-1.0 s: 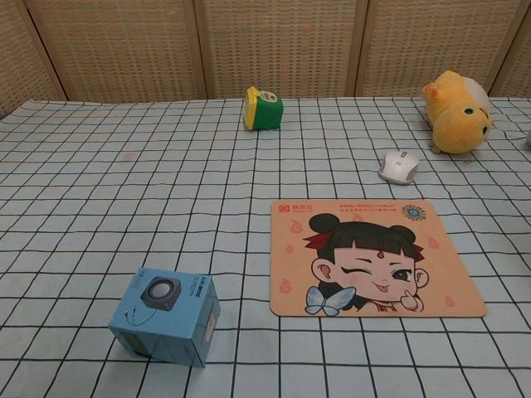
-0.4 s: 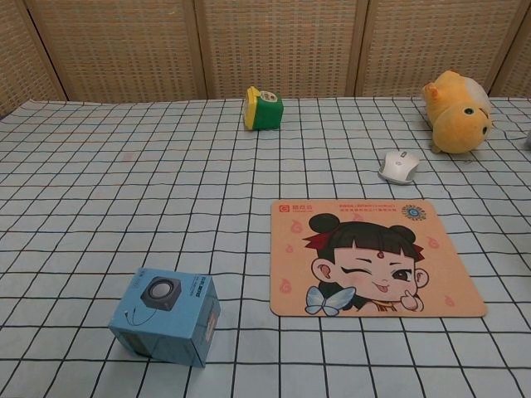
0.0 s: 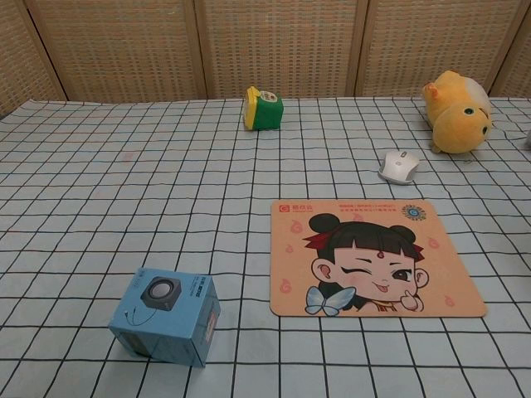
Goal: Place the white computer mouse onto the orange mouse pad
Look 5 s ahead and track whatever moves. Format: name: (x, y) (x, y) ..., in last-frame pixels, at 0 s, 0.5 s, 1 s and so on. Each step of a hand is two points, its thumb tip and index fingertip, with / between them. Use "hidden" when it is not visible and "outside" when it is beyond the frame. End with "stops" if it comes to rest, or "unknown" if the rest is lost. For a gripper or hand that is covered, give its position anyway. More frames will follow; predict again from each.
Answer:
five-fingered robot hand: outside (529, 149)/(515, 92) (521, 151)/(468, 96) (474, 165)/(428, 125) (451, 169)/(402, 131) (443, 175)/(396, 143) (435, 180)/(390, 150) (431, 178)/(389, 153) (421, 180)/(384, 155) (417, 180)/(380, 156) (417, 181)/(385, 160)

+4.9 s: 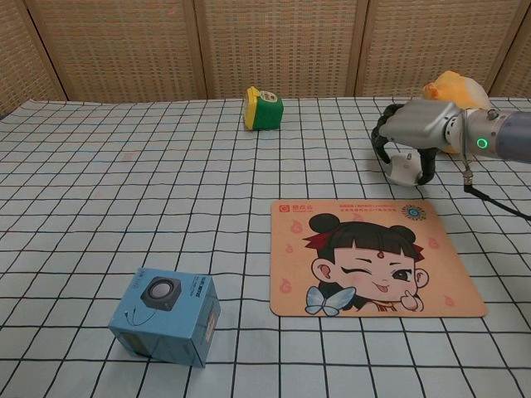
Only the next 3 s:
white computer mouse: (405, 168) (391, 162) (372, 163) (367, 204) (367, 231) (366, 235) (363, 236)
five-fingered robot hand: (420, 182)/(388, 162) (406, 175)/(374, 153) (392, 177)/(355, 154) (391, 220)/(349, 198) (393, 247)/(347, 226) (402, 241)/(343, 219) (473, 203)/(414, 153)

